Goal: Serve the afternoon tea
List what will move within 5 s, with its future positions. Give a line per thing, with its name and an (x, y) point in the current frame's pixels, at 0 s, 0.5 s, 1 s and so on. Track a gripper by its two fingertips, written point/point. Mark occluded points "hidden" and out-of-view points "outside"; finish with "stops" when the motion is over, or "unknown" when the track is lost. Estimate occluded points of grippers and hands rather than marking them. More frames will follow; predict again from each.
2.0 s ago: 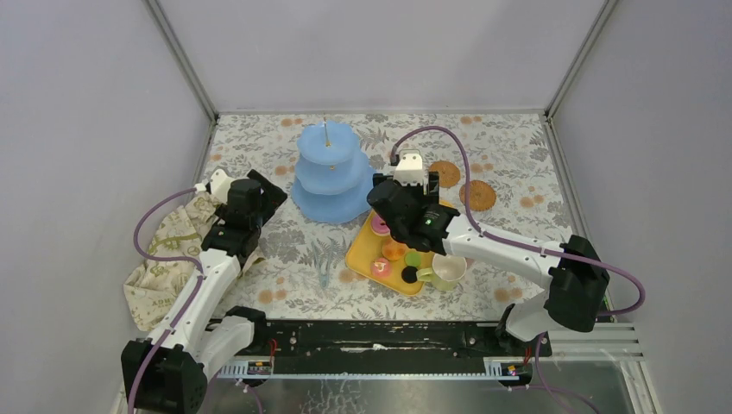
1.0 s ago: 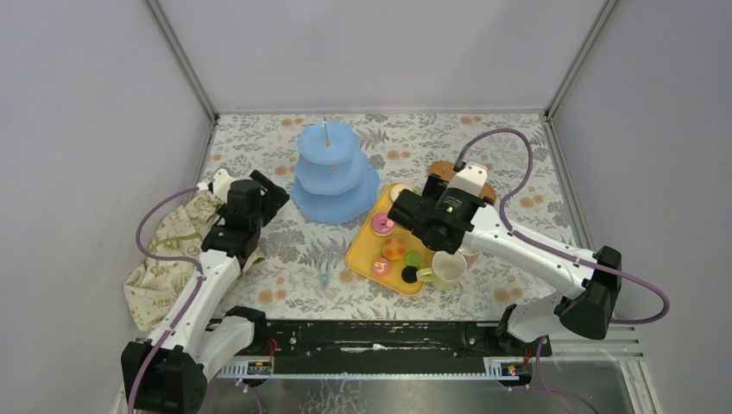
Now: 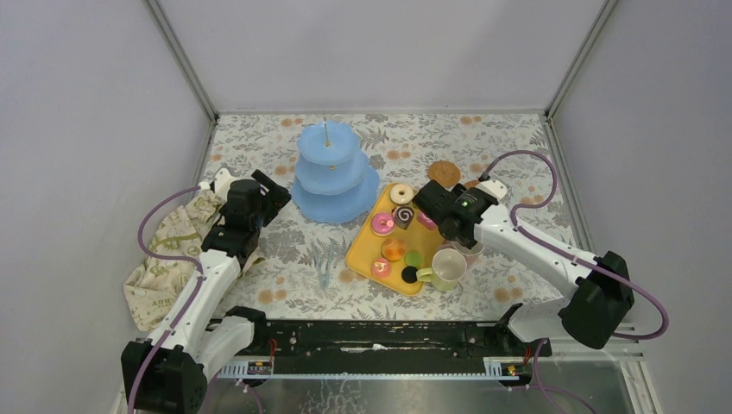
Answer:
pink mug: (464, 249) (464, 249) (464, 249) (464, 249) (467, 244) (469, 233) (468, 209) (457, 173) (449, 165) stops
robot's right gripper: (449, 215)/(469, 232) (450, 221)/(464, 234) (456, 231)/(460, 234) (457, 232)/(460, 234) (463, 230)/(466, 232) (466, 218)/(469, 220) (470, 190)/(473, 192) (450, 157)/(453, 158) (442, 149)/(445, 150) stops

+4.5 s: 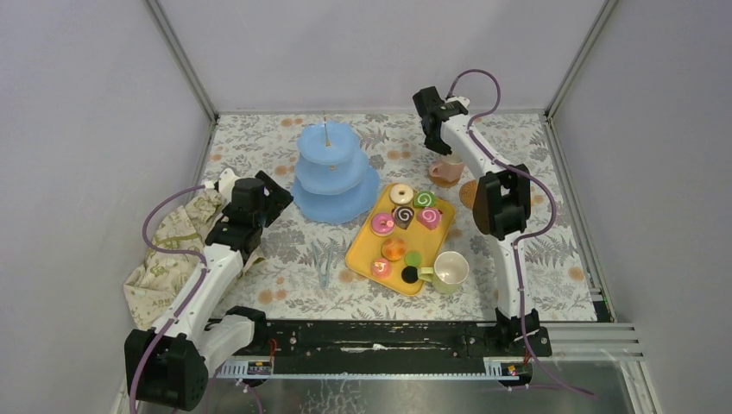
robot's right gripper: (441, 152)/(443, 153) (438, 151)/(441, 152) (436, 151)/(439, 152) (435, 150)/(439, 152) (430, 152)/(441, 156) (430, 148)/(442, 153) (426, 140)/(445, 146) (411, 131)/(440, 138) (419, 135)/(453, 145) (428, 150)/(456, 158) (420, 195)/(449, 201)

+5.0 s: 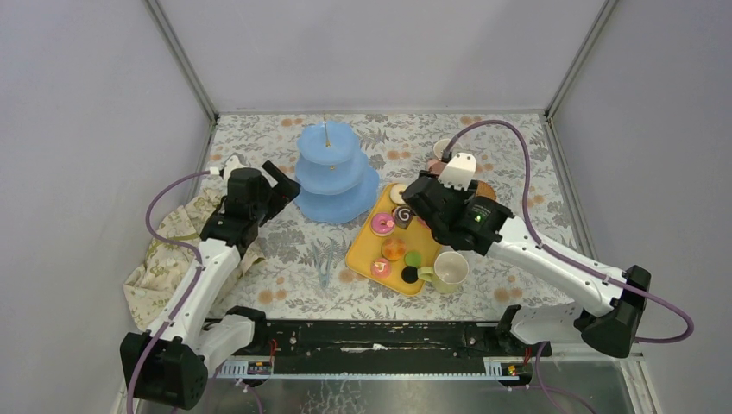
light green mug: (448, 272) (448, 272) (448, 272) (448, 272) (448, 272) (448, 272) (450, 273) (455, 278) (466, 245) (477, 212) (483, 193)
robot's right gripper: (421, 197)/(450, 203) (421, 227)/(447, 235) (418, 242)/(443, 251) (423, 253)/(447, 263) (425, 255)/(446, 264) (430, 254)/(448, 262) (436, 258)/(443, 261) (445, 265)/(449, 266) (450, 237)/(454, 239) (473, 196)/(477, 197) (477, 179)/(481, 181)

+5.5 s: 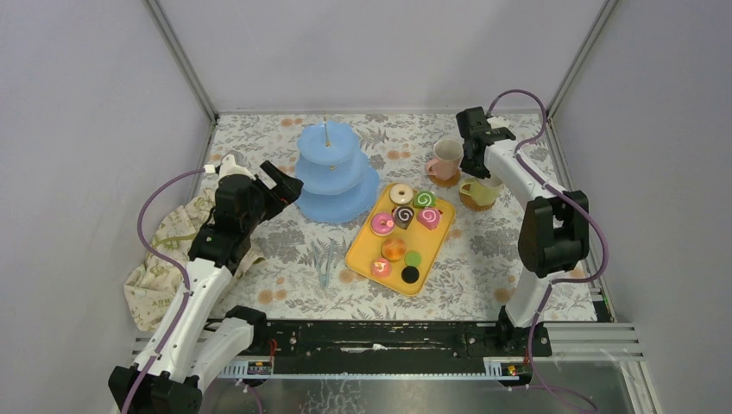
robot's right gripper: (475, 174)/(478, 175) (475, 173)/(478, 174) (473, 170)/(476, 172) (473, 172)/(476, 173) (472, 169)/(476, 170) (471, 168)/(474, 170) (471, 170)/(474, 172) (470, 170)/(475, 172) (468, 170)/(479, 175) (469, 162)/(481, 166) (471, 149)/(490, 157)

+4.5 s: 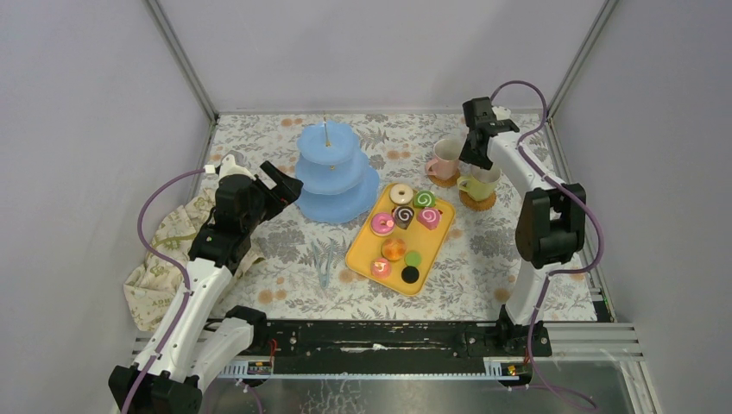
robot's left gripper: (277, 199)/(301, 182) (276, 199)/(300, 181) (275, 200)/(299, 182) (275, 201)/(300, 182) (270, 201)/(294, 181) (262, 202)/(287, 181) stops
robot's right gripper: (469, 162)/(482, 166) (471, 147)/(491, 155) (448, 140)/(472, 147) (396, 167)/(423, 167) (337, 239)/(364, 230) (312, 274)/(340, 260) (301, 281)/(329, 267) (302, 282)/(331, 270) (314, 281)/(342, 271) (311, 278)/(337, 271) (318, 271)/(332, 268)

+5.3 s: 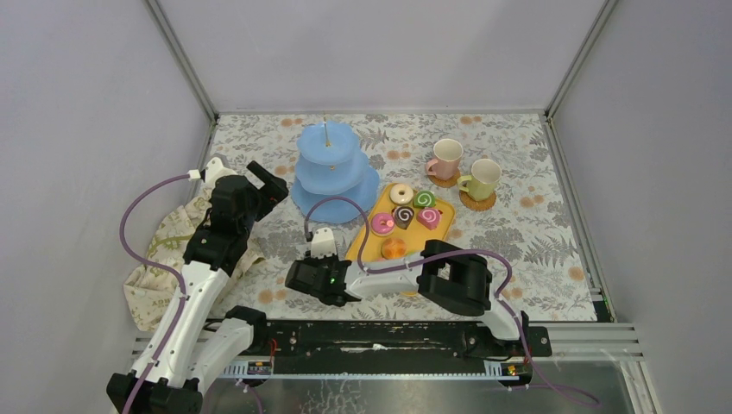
light blue tongs: hidden hidden hidden hidden hidden (394, 268) (399, 278) (400, 282) (396, 284) (393, 285) (391, 290)
robot's left gripper: (257, 202)/(283, 181) (258, 202)/(283, 181) (264, 202)/(290, 183) (279, 206)/(304, 189) (283, 208)/(307, 191) stops
robot's right gripper: (320, 270)/(330, 268) (324, 272)/(332, 270) (342, 280)/(351, 277) (343, 267)/(352, 263) (368, 267)/(376, 263) (393, 278)/(401, 276) (398, 290)/(406, 287) (397, 296)/(406, 293) (395, 299)/(404, 296) (392, 300)/(402, 297) (387, 295)/(399, 292)

